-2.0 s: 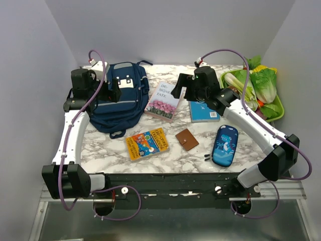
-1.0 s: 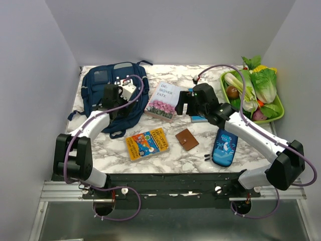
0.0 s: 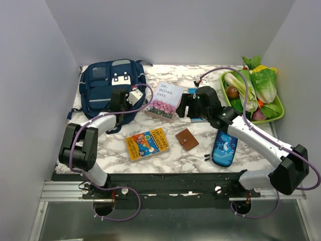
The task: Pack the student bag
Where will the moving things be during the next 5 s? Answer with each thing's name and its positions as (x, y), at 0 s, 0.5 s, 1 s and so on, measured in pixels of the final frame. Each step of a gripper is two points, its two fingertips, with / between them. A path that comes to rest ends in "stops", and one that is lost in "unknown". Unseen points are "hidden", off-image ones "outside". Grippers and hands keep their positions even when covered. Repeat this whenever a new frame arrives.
navy blue backpack: (112, 93) (114, 93) (137, 115) (146, 126) (146, 129) (146, 129) (146, 129) (145, 123) stops
white book with pink flowers: (165, 101) (165, 101) (172, 102) (175, 104) stops
left gripper: (127, 114)/(130, 110) (125, 101)/(128, 98) (139, 116)/(142, 113) (144, 126)/(153, 114) (149, 126)/(160, 109) (148, 129)/(160, 115) (142, 154)/(156, 145) (148, 144)/(153, 140) (141, 144)/(145, 141) (139, 143)/(143, 140) (139, 141)/(143, 139)
right gripper: (179, 116)/(190, 118) (181, 116)/(190, 118) (182, 117)/(190, 120) (182, 119)/(189, 121) (178, 122)/(185, 123) (173, 125)/(180, 126) (177, 131)/(182, 134) (177, 136)/(182, 141) (175, 134)/(182, 139) (175, 119)/(181, 125) (170, 120)/(176, 124)

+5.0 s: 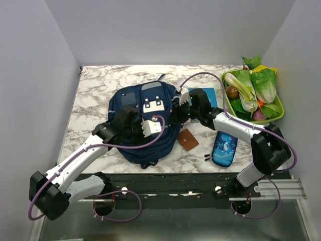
left gripper: (139, 141)/(143, 139) (141, 139)/(144, 136) (149, 128)/(156, 122) (150, 120)/(163, 114) (153, 118)/(165, 112) (157, 122)/(167, 114) stops
right gripper: (170, 120)/(176, 124) (169, 122)/(174, 125) (170, 124)/(174, 127) (172, 126)/(176, 128) (172, 126)/(176, 129) (172, 128)/(177, 131) stops

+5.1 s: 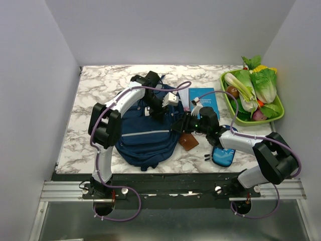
left gripper: (159, 120)/(167, 113) (157, 123)/(166, 116) (157, 119)/(166, 112) (156, 118)/(164, 111) (155, 117)/(161, 112) stops
right gripper: (171, 128)/(177, 132) (171, 128)/(177, 132) (170, 127)/(176, 132) (169, 127)/(176, 132) (169, 126)/(176, 131) (168, 125)/(175, 130) (168, 124)/(175, 129) (169, 125)/(175, 129) (174, 126)/(180, 131) (175, 118)/(181, 124) (171, 122)/(176, 126)

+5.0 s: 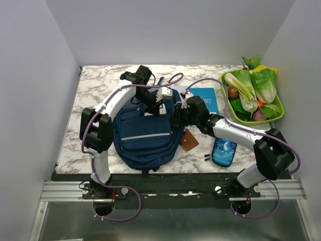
right gripper: (171, 122)/(176, 126) (175, 127)/(179, 131) (180, 130)/(183, 134) (181, 137)/(187, 144) (176, 136)/(181, 143) (172, 136)/(178, 142) (170, 137)/(175, 142) (170, 138)/(176, 144) (171, 139)/(177, 146) (174, 139)/(179, 146) (176, 136)/(182, 143)

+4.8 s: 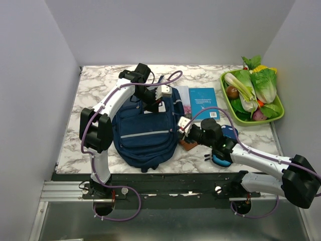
navy blue backpack: (147, 127) (146, 127) (146, 127) (146, 127) (146, 126) (147, 124) (149, 121) (149, 120) (147, 122) (144, 124) (148, 115)
left gripper: (154, 112)/(159, 111) (154, 113)/(158, 111) (154, 113)/(158, 111) (154, 113)/(158, 111) (154, 112)/(158, 110) (155, 109)/(159, 108) (157, 106)/(161, 104) (157, 104)/(162, 103) (150, 95)/(157, 94) (143, 86)/(152, 84) (111, 99)/(119, 97)
right gripper: (178, 135)/(184, 142) (173, 138)/(179, 144) (171, 135)/(177, 140) (169, 133)/(174, 137) (170, 129)/(174, 132) (173, 128)/(177, 131) (172, 133)/(177, 138) (162, 138)/(166, 142) (154, 140)/(158, 144) (146, 142)/(150, 146) (158, 133)/(161, 136)

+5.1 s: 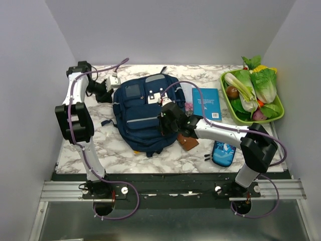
navy blue backpack: (148, 113) (150, 106) (150, 107) (150, 109) (149, 110) (148, 110) (151, 109) (153, 109) stops
white book with pink flowers: (180, 100) (180, 93) stops
yellow illustrated book: (149, 136) (155, 129) hidden hidden hidden hidden hidden hidden hidden (156, 130) (156, 130)
left gripper: (105, 102)/(113, 100) (119, 113)/(126, 108) (121, 118)/(131, 113) (123, 121)/(138, 117) (111, 114)/(125, 111) (113, 128)/(126, 125) (120, 126)/(131, 124) (123, 125)/(134, 123) (127, 123)/(140, 120) (134, 119)/(148, 116) (147, 121)/(159, 117)
right gripper: (160, 131)/(164, 134) (165, 124)/(168, 127) (161, 126)/(164, 129) (153, 131)/(156, 134) (150, 133)/(153, 136) (149, 134)/(152, 136) (150, 134)/(153, 136) (145, 133)/(148, 136) (156, 130)/(163, 133) (179, 126)/(191, 130) (191, 135)/(202, 138)

